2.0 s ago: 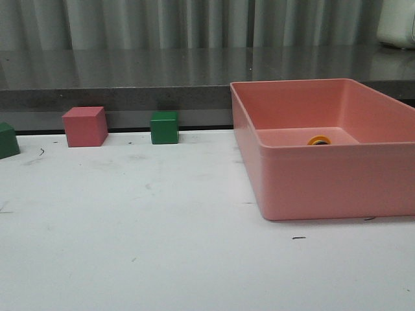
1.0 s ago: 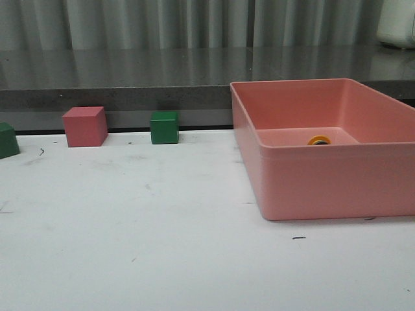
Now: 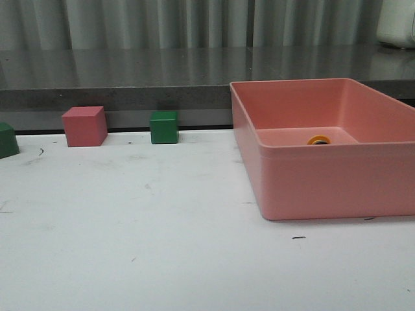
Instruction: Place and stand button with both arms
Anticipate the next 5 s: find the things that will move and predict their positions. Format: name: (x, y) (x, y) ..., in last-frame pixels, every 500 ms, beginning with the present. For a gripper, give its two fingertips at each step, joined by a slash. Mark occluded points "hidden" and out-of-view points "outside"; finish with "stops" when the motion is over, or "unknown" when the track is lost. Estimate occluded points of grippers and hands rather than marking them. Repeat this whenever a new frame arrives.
yellow-capped push button: (326, 155) (326, 155) (326, 155) (326, 155) (326, 155) (326, 155) (326, 155) (328, 151) (284, 135) (204, 113) (135, 105)
robot's right gripper: outside outside outside outside (359, 38)/(411, 47) (318, 104)/(362, 108) (307, 152)/(349, 155) (315, 167)/(339, 168) (320, 103)/(346, 105) (281, 82)/(309, 84) (101, 113)/(136, 113)

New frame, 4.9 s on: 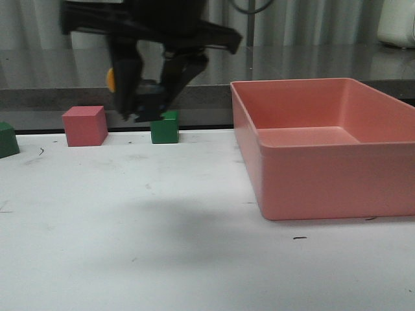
yellow-capped push button: (137, 95) (123, 155) (113, 192) stops
robot's right gripper: (130, 101)/(163, 103) (87, 170)/(119, 170) (99, 204)/(128, 205) (85, 199)/(132, 203) (103, 130)/(145, 132) (139, 91)/(139, 91) outside outside outside outside outside

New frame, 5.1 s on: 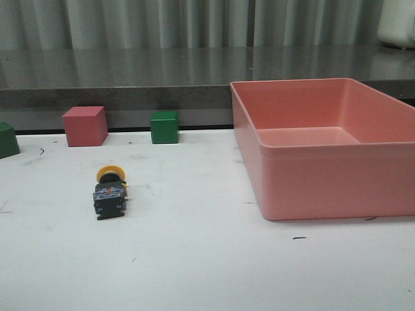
yellow-capped push button: (110, 192) (110, 192) (110, 192) (110, 192) (110, 192) (109, 193) (107, 193) (107, 190) (109, 175) (87, 103) (74, 101)
robot's left gripper: outside outside/(44, 20) (53, 109)/(104, 110) (74, 165)/(123, 166) (90, 188)/(138, 187) (96, 189)/(136, 188) (100, 194)/(130, 194) (102, 195)/(127, 194) (107, 172)/(130, 172) (77, 77)/(101, 77) (72, 86)/(95, 85)

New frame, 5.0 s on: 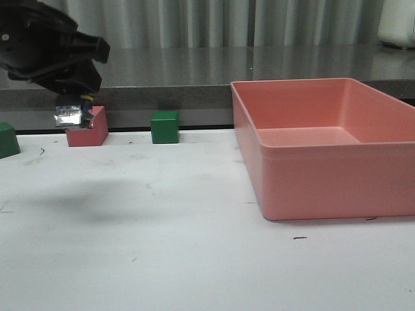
yellow-capped push button: (74, 100) (49, 128) (49, 159) (53, 181) (49, 184) stops
robot's left gripper: (72, 86)/(95, 85) (45, 107)/(67, 108) (38, 142)/(62, 143) (46, 168)/(70, 169) (35, 171)/(75, 172) (21, 138)/(63, 138) (10, 66)/(55, 64) outside outside stops

